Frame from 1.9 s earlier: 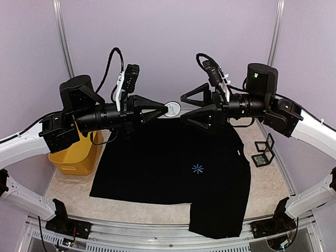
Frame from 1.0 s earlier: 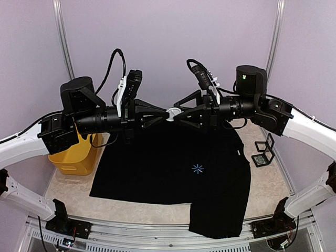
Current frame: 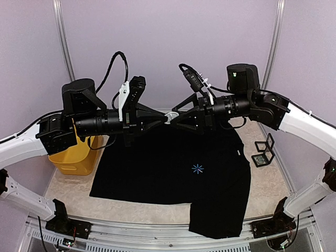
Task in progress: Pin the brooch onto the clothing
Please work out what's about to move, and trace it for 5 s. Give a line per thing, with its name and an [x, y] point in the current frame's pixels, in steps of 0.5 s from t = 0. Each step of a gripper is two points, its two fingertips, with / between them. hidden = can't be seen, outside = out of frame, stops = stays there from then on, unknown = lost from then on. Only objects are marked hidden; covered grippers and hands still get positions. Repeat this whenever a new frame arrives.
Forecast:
round blue brooch with white back: [171, 118] [168, 119] [166, 119] [167, 120] [167, 122] [174, 129] [198, 149] [208, 157] [209, 155] [208, 155] [207, 160]
robot's left gripper: [167, 118]/[167, 118] [163, 119]/[163, 120] [162, 119]/[162, 119] [162, 119]/[162, 119] [163, 120]/[163, 120] [161, 113]/[164, 123] [127, 145]/[138, 145] [110, 166]/[122, 164] [168, 151]/[178, 160] [193, 172]/[195, 183] [191, 182]/[191, 182]
robot's right gripper: [172, 122]/[173, 111] [184, 116]/[183, 104] [171, 117]/[171, 116] [171, 120]/[171, 119] [172, 120]/[172, 119] [172, 120]/[172, 120] [201, 146]/[201, 146] [210, 157]/[210, 157] [212, 152]/[212, 152] [210, 152]/[210, 152] [210, 157]/[210, 157]

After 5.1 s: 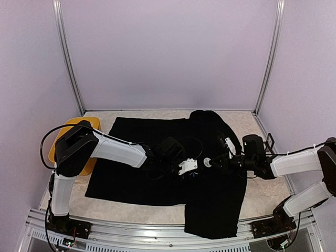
round blue brooch with white back: [207, 162] [201, 173] hidden hidden hidden [196, 179] [195, 180] [193, 180] [190, 180] stops
robot's left gripper: [190, 182]/[190, 182] [191, 181]/[191, 181] [192, 180]/[192, 180] [192, 179]/[192, 179] [192, 179]/[192, 179] [191, 180]/[191, 180] [188, 173]/[189, 181] [187, 172]/[187, 179] [186, 177]/[186, 182] [187, 180]/[187, 181] [186, 181]/[186, 181]
robot's right gripper: [210, 162]/[210, 162] [203, 174]/[203, 174] [200, 176]/[200, 176] [199, 178]/[199, 178] [199, 180]/[199, 180] [198, 181]/[198, 181] [198, 182]/[198, 181] [195, 181]/[195, 181] [193, 181]/[193, 181] [193, 181]/[193, 181] [193, 187]/[195, 176]

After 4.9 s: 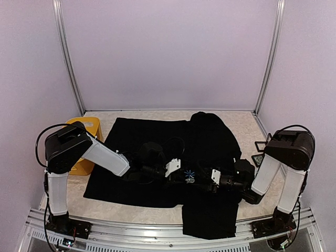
round blue brooch with white back: [190, 181] [188, 180] [188, 179] [188, 179] [188, 177] [188, 176] [188, 175] [188, 174] stops
robot's left gripper: [186, 182]/[186, 182] [184, 182]/[184, 182] [184, 180]/[184, 180] [184, 180]/[184, 181] [184, 180]/[184, 180] [184, 179]/[184, 179] [184, 178]/[184, 178] [184, 176]/[184, 176] stops
robot's right gripper: [192, 185]/[194, 175] [195, 183]/[196, 179] [193, 187]/[196, 173] [188, 183]/[189, 174] [186, 181]/[188, 173] [187, 178]/[188, 173] [188, 178]/[190, 174] [190, 177]/[191, 173] [188, 177]/[190, 171] [188, 174]/[190, 170] [190, 174]/[192, 170]

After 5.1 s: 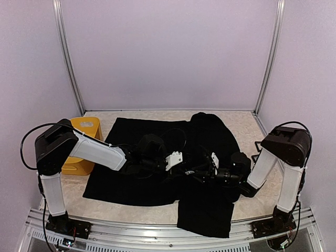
round blue brooch with white back: [190, 172] hidden [187, 185] [189, 183] [191, 180] stops
robot's left gripper: [186, 175]/[186, 175] [187, 180]/[186, 191] [187, 181]/[186, 196] [142, 153]/[150, 157] [131, 152]/[140, 154] [138, 136]/[152, 140] [142, 133]/[159, 142] [142, 134]/[159, 142] [142, 134]/[159, 143] [143, 136]/[159, 145] [143, 137]/[159, 146]
robot's right gripper: [191, 175]/[193, 169] [200, 162]/[204, 156] [209, 143]/[212, 142] [218, 151]/[219, 151] [220, 143]/[223, 142] [246, 147]/[260, 146] [247, 155]/[263, 156] [250, 156]/[265, 159] [252, 158]/[261, 159] [252, 158]/[261, 159] [248, 146]/[260, 147]

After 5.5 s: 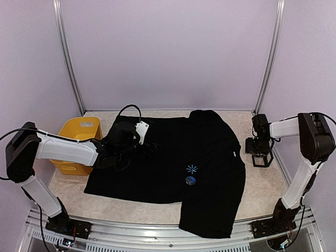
robot's right gripper: [247, 150]/[259, 151] [246, 150]/[254, 151] [248, 151]/[256, 150] [250, 151]/[256, 148] [252, 152]/[256, 149] [255, 152]/[257, 150] [256, 152]/[258, 150] [257, 153]/[259, 151] stops

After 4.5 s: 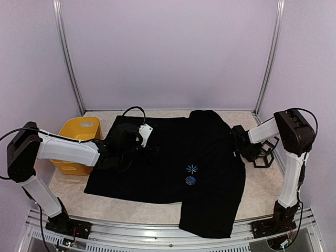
round grey-green brooch with white back: [261, 152] [260, 152] [257, 150] [238, 133] [208, 105] [188, 97] [178, 105] [178, 110] [179, 112] [181, 113] [182, 116]
robot's left gripper: [146, 139]/[161, 150] [146, 139]/[161, 150] [146, 139]/[161, 151] [149, 140]/[163, 152] [155, 124]/[168, 139] [160, 96]/[170, 114] [166, 98]/[169, 107] [172, 109]/[172, 109] [174, 112]/[174, 112] [176, 113]/[176, 114] [178, 118]/[178, 118]
robot's right gripper: [260, 152]/[260, 151] [259, 152]/[259, 152] [255, 150]/[255, 150] [247, 141]/[247, 141] [211, 89]/[211, 89] [189, 94]/[189, 93] [183, 99]/[183, 99] [181, 102]/[181, 102] [183, 114]/[181, 98] [182, 116]/[181, 101] [181, 118]/[180, 105]

